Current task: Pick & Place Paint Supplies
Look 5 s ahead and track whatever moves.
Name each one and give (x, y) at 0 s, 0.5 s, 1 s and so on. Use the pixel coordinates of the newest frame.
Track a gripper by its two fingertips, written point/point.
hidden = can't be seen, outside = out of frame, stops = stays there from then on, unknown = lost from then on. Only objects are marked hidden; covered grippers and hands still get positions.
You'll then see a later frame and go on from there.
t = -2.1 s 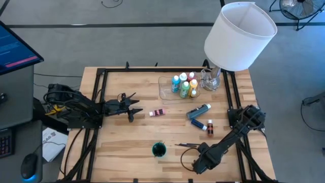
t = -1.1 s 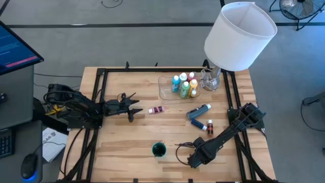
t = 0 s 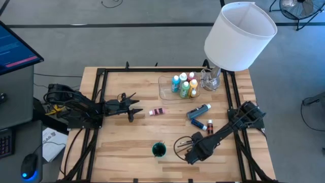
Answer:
bright blue paint bottle: hidden (193, 137) (194, 131) stops
thin brown paintbrush: (189, 142) (183, 139) (181, 127) (178, 122) (175, 117) (174, 114) (173, 111) stops
black paintbrush: (190, 144) (184, 141) (180, 134) stops
robot's right gripper: (201, 144)/(201, 144) (197, 138)/(197, 138) (189, 133)/(189, 133) (178, 129)/(178, 129) (179, 138)/(179, 138) (157, 152)/(157, 152) (156, 130)/(156, 130) (156, 145)/(156, 145) (196, 139)/(196, 139) (209, 135)/(209, 135) (213, 138)/(215, 137)

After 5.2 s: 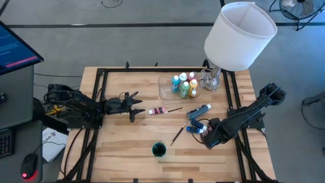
robot's left gripper: (143, 103)/(144, 108) (143, 103)/(144, 108) (143, 103)/(144, 108) (143, 103)/(144, 108) (143, 103)/(144, 108) (143, 103)/(144, 108) (146, 106)/(147, 112) (153, 113)/(151, 119) (157, 116)/(153, 122) (160, 108)/(155, 116) (162, 111)/(157, 118)
robot's right gripper: (212, 138)/(216, 138) (207, 135)/(213, 134) (207, 132)/(214, 131) (206, 131)/(213, 130) (207, 132)/(213, 132) (209, 134)/(213, 133) (197, 130)/(201, 128) (177, 127)/(180, 124) (168, 124)/(171, 120) (163, 124)/(165, 120) (162, 127)/(164, 122)

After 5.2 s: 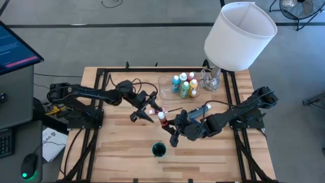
brown paint bottle: (164, 120) (164, 120) (163, 119) (163, 119) (163, 119) (163, 120) (164, 123) (178, 113) (187, 100) (188, 94) (189, 93)
robot's left gripper: (161, 113)/(155, 120) (163, 114)/(157, 121) (167, 115)/(162, 122) (168, 115)/(162, 122) (166, 119)/(163, 123) (165, 121)/(164, 123) (167, 119)/(166, 121) (175, 107)/(175, 109) (188, 95)/(189, 97) (190, 92)/(191, 94) (190, 90)/(191, 92)
robot's right gripper: (162, 126)/(164, 122) (162, 126)/(164, 122) (162, 125)/(164, 121) (162, 125)/(164, 121) (162, 125)/(164, 121) (162, 126)/(164, 121) (164, 138)/(168, 127) (181, 149)/(185, 138) (189, 155)/(188, 142) (194, 155)/(190, 143) (197, 159)/(192, 146)

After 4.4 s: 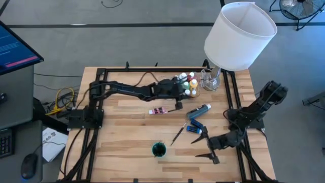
robot's left gripper: (189, 92)/(189, 94) (190, 90)/(191, 92) (190, 94)/(191, 95) (190, 93)/(190, 95) (189, 93)/(190, 95) (189, 93)/(190, 95) (189, 93)/(191, 96) (189, 93)/(191, 97) (191, 95)/(192, 99) (191, 95)/(193, 99) (191, 105)/(192, 110)

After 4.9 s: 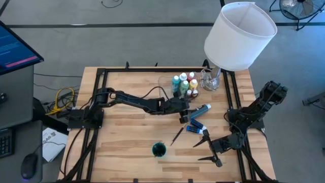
robot's left gripper: (191, 103)/(192, 108) (188, 115)/(188, 119) (189, 120)/(188, 125) (193, 126)/(191, 131) (195, 131)/(194, 135) (196, 128)/(195, 132) (194, 129)/(193, 133) (189, 130)/(188, 132) (185, 129)/(185, 132) (184, 129)/(183, 133) (190, 128)/(188, 133)
robot's right gripper: (198, 160)/(193, 148) (198, 160)/(194, 148) (197, 152)/(196, 142) (198, 147)/(199, 138) stops

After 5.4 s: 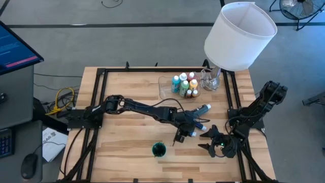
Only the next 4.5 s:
bright blue paint bottle: (188, 132) (188, 132) (188, 132) (187, 133) (187, 133) (187, 133) (187, 133) (192, 125) (184, 98) (182, 102)
robot's left gripper: (193, 129)/(191, 134) (194, 133)/(192, 138) (194, 134)/(192, 139) (193, 133)/(191, 137) (189, 132)/(187, 137) (189, 132)/(188, 137) (189, 133)/(188, 135) (193, 129)/(193, 130) (189, 95)/(189, 97) (188, 99)/(188, 101)
robot's right gripper: (198, 145)/(200, 136) (197, 144)/(199, 135) (197, 143)/(199, 135) (197, 143)/(199, 135) (197, 143)/(199, 135) (197, 143)/(199, 134) (197, 143)/(199, 134) (197, 143)/(199, 134) (197, 142)/(199, 134) (194, 137)/(197, 129)

